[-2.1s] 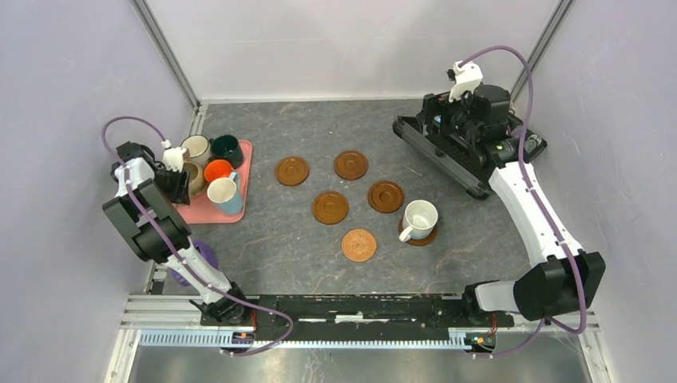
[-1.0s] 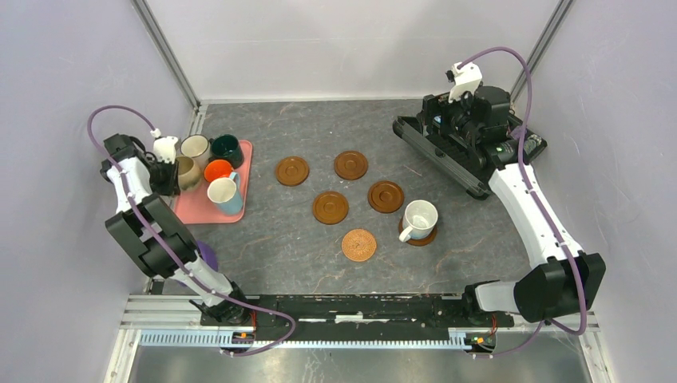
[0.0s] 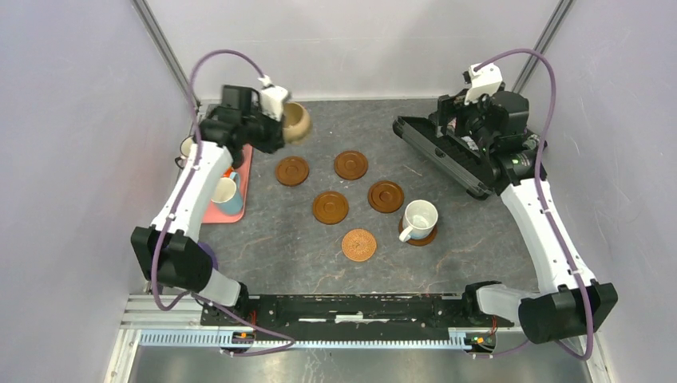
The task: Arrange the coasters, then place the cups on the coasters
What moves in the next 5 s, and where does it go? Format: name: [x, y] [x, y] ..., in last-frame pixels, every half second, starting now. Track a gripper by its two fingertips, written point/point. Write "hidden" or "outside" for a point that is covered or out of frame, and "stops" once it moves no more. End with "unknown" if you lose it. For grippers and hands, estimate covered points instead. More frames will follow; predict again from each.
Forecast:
tan mug: [293, 122] [351, 154] [378, 172] [391, 185] [392, 187] [390, 188] stops
robot's left gripper: [279, 141]/[284, 143] [334, 170]/[338, 173] [366, 193]/[369, 197] [376, 194]/[379, 198] [375, 194]/[379, 198] [374, 198]/[377, 201] [373, 199]/[376, 203] [367, 198]/[377, 208] [345, 188]/[363, 209] [264, 143]/[286, 156] [175, 144]/[197, 159]
robot's right gripper: [437, 111]/[471, 103] [443, 118]/[479, 110] [445, 119]/[480, 111] [446, 119]/[481, 111] [446, 120]/[482, 112] [446, 120]/[481, 112] [446, 121]/[481, 113] [445, 121]/[480, 113] [440, 124]/[475, 115] [428, 126]/[458, 115] [416, 125]/[443, 112]

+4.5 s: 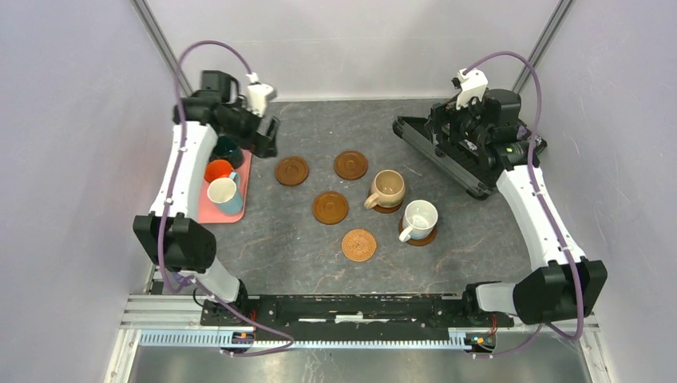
cream mug with dark rim: hidden hidden [195, 152] [195, 152] [196, 152] [197, 152] [199, 151] [199, 154] [193, 154] [186, 145] [204, 125]
robot's left gripper: [254, 140]/[277, 154] [173, 147]/[194, 162] [168, 158]/[183, 173] [174, 157]/[186, 172] [182, 161]/[188, 170] [185, 171]/[192, 178] [190, 169]/[196, 174] [190, 171]/[192, 172] [180, 178]/[182, 179] [175, 167]/[178, 168] [179, 153]/[182, 154]
robot's right gripper: [426, 125]/[457, 113] [416, 125]/[443, 112] [415, 123]/[442, 111] [411, 122]/[438, 109] stops

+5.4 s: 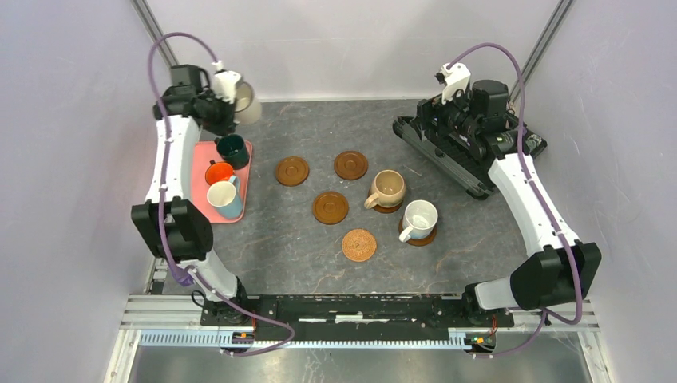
cream mug with dark rim: [244, 104] [332, 137] [346, 152] stops
robot's left gripper: [230, 128]/[233, 129] [317, 159]/[319, 160] [332, 168]/[334, 170] [336, 175]/[338, 177] [337, 172]/[340, 174] [336, 171]/[338, 173] [334, 171]/[336, 173] [329, 170]/[337, 176] [318, 162]/[336, 177] [272, 139]/[295, 151] [189, 136]/[215, 146]
robot's right gripper: [411, 121]/[439, 107] [425, 119]/[456, 105] [441, 108]/[475, 91] [443, 117]/[476, 101] [442, 121]/[474, 105] [441, 125]/[473, 108] [441, 126]/[472, 109] [440, 126]/[472, 110] [439, 126]/[470, 110] [432, 127]/[461, 109] [417, 130]/[442, 110]

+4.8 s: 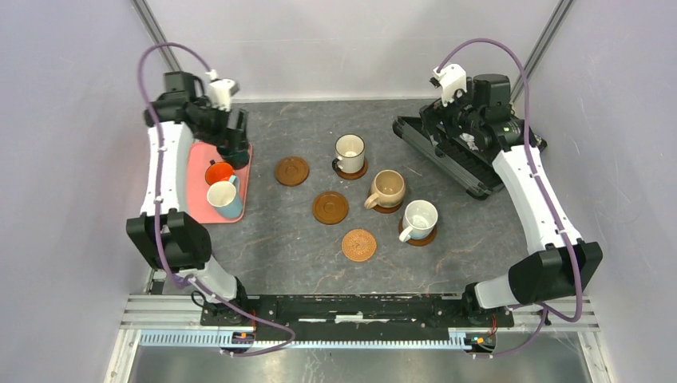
robot's left gripper: [224, 138]/[249, 146] [181, 133]/[205, 141] [192, 123]/[214, 126] [200, 133]/[218, 136] [196, 148]/[210, 150] [179, 151]/[192, 156] [193, 154]/[202, 161] [206, 158]/[212, 165] [210, 162]/[215, 167] [209, 155]/[216, 163] [205, 149]/[214, 161]

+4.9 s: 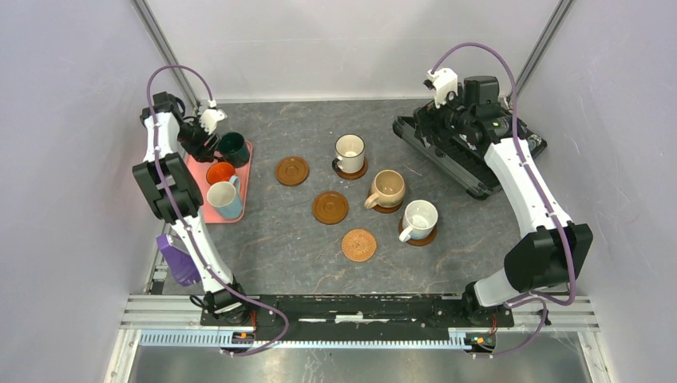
dark green mug: [233, 150] [233, 150] [231, 145] [224, 132] [226, 119] [259, 113] [302, 175] [299, 172] [287, 161] stops
robot's left gripper: [204, 149]/[214, 160] [213, 154]/[220, 164] [218, 161]/[219, 164] [214, 160]/[216, 163] [209, 137]/[211, 139] [246, 133]/[249, 135] [285, 200]/[288, 203] [280, 187]/[283, 190] [272, 177]/[274, 179] stops
robot's right gripper: [416, 133]/[441, 116] [415, 133]/[440, 116] [415, 133]/[441, 117] [415, 133]/[441, 117] [415, 133]/[441, 117] [425, 128]/[453, 112] [433, 134]/[462, 119] [434, 138]/[463, 122] stops

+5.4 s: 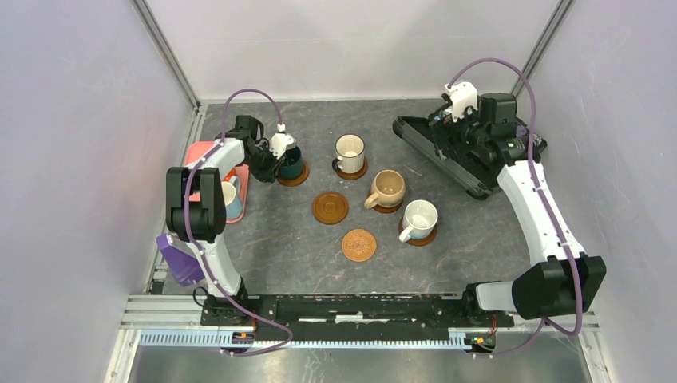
robot's left gripper: [271, 178]/[274, 180] [270, 178]/[275, 183] [254, 170]/[266, 182] [214, 132]/[223, 136] [217, 154]/[223, 156] [193, 173]/[200, 175] [171, 177]/[185, 188] [182, 177]/[189, 195] [196, 180]/[199, 201] [200, 185]/[203, 198] [205, 189]/[207, 192]

